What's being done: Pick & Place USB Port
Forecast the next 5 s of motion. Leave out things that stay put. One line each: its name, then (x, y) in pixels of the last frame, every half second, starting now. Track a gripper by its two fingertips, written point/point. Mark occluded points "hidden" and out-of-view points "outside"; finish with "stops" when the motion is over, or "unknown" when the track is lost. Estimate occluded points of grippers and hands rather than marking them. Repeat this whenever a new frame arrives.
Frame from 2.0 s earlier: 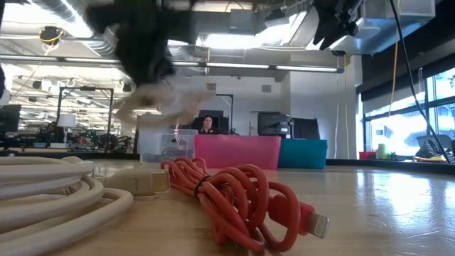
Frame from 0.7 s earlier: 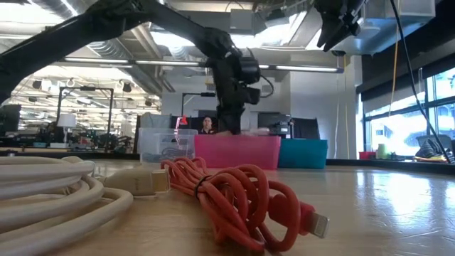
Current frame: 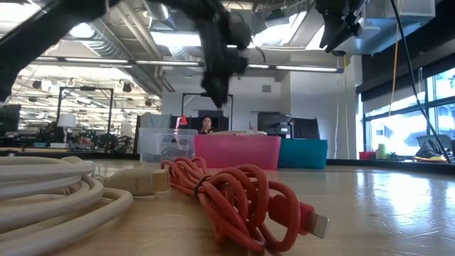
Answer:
white coiled cable: (63, 201) (63, 201) (63, 201) (62, 197) (52, 138) (123, 61) (245, 86) (237, 122) (235, 132) stops
robot's left gripper: (220, 110)/(224, 106) (193, 58)/(189, 37) (72, 112)/(16, 94) (40, 181)/outside outside (156, 51)/(155, 51) (219, 85)/(219, 84) (217, 130)/(217, 130) (218, 124)/(224, 123) (222, 86)/(232, 78) (210, 88)/(234, 81)

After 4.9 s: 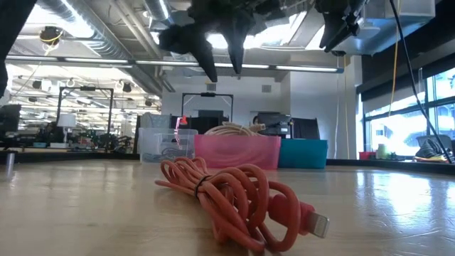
red bundled charging cable: (240, 204) (240, 204) (240, 204) (284, 206) (198, 110) (238, 44) (265, 14) (274, 8) (278, 9) (299, 41) (296, 105)
robot's left gripper: (214, 81)/(234, 73) (201, 106)/(239, 96) (192, 151)/(246, 134) (238, 198)/(252, 193) (200, 105)/(201, 105) (233, 43)/(233, 43) (262, 2)/(262, 2) outside outside (268, 13)/(270, 3) (254, 33)/(257, 23)
robot's right gripper: (320, 49)/(325, 53) (318, 48)/(321, 51) (321, 50)/(324, 53) (322, 51)/(325, 54) (323, 51)/(326, 54) (322, 50)/(326, 54) (290, 10)/(291, 23) outside/(276, 12) (268, 8)/(268, 11) (297, 41)/(298, 41) (304, 108)/(305, 108)

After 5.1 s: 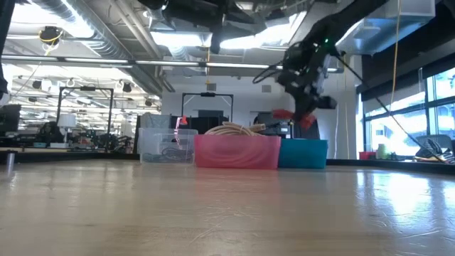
red bundled charging cable: (294, 118) (293, 138) hidden hidden hidden hidden hidden hidden hidden hidden hidden
dark pink bundled cable: hidden hidden hidden hidden hidden hidden hidden hidden (414, 83) (316, 7) hidden
robot's left gripper: (252, 33)/(255, 23) (247, 24)/(250, 14) (247, 24)/(250, 14) (246, 27)/(248, 17) (244, 30)/(246, 21) (244, 31)/(246, 21) (244, 30)/(246, 20) (244, 30)/(246, 20) (244, 31)/(246, 20) (253, 7)/outside outside
robot's right gripper: (299, 119)/(300, 119) (296, 143)/(297, 143) (294, 147)/(300, 149) (327, 109)/(338, 115) (426, 85)/(449, 101) outside outside outside outside (320, 20)/(320, 21) outside

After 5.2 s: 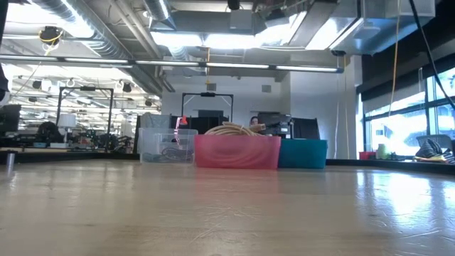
dark pink bundled cable: hidden hidden hidden (211, 21) (184, 95) (176, 125) (168, 151) stops
robot's left gripper: outside outside outside (252, 20)/(252, 19) (193, 92)/(194, 92) (184, 132)/(185, 132) (180, 157)/(181, 157) (187, 115)/(198, 114) outside (182, 23)/(183, 10) (152, 77)/(152, 73)
robot's right gripper: outside outside outside (306, 10)/(315, 16) (348, 23)/(360, 26) (360, 28)/(371, 30) (370, 24)/(381, 27) (370, 23)/(382, 26) (339, 7)/(349, 18) (321, 26)/(329, 39) (316, 39)/(320, 45)

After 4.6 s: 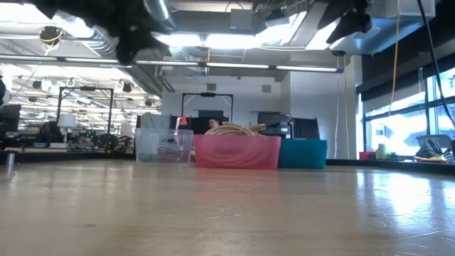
robot's left gripper: (172, 43)/(173, 32) (152, 77)/(152, 75) (151, 77)/(151, 74) (149, 84)/(154, 70) (149, 84)/(154, 69) (149, 84)/(154, 69) (149, 84)/(154, 69) (149, 84)/(154, 69) (149, 84)/(154, 69) (152, 72)/(155, 57) (139, 14)/(131, 2)
robot's right gripper: (318, 29)/(327, 42) (317, 41)/(319, 44) (317, 40)/(319, 43) (306, 18)/(310, 37) (312, 20)/(311, 40) (355, 23)/(336, 51) (356, 56)/(344, 69) (360, 57)/(347, 70) stops

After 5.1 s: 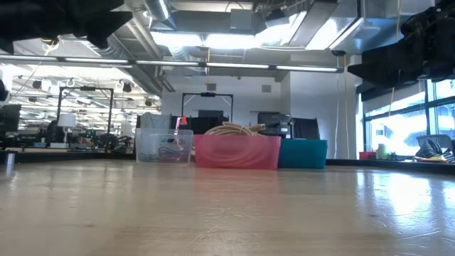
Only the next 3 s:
robot's left gripper: (134, 15)/(126, 2) (122, 30)/(112, 17) (127, 58)/(119, 46) stops

